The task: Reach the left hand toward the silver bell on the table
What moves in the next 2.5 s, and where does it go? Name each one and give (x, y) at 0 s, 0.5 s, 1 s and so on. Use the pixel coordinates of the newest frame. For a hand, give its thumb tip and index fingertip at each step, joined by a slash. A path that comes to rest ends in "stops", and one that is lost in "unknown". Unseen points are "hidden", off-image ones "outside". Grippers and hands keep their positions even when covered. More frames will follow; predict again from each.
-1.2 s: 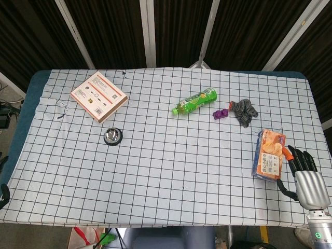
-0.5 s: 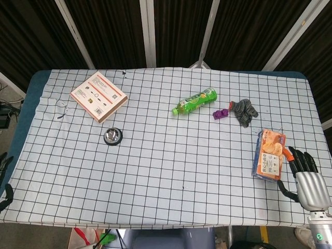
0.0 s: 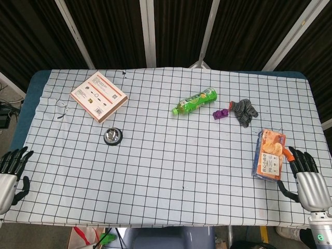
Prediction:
left robot hand: (26, 177)/(33, 151) (71, 154)/(81, 133) (100, 143)/(109, 124) (113, 143)/(121, 125) (116, 143)/(124, 127) (108, 142)/(117, 123)
right robot hand: (279, 181)/(284, 149) (281, 182)/(286, 150) (283, 181)/(288, 150) stops

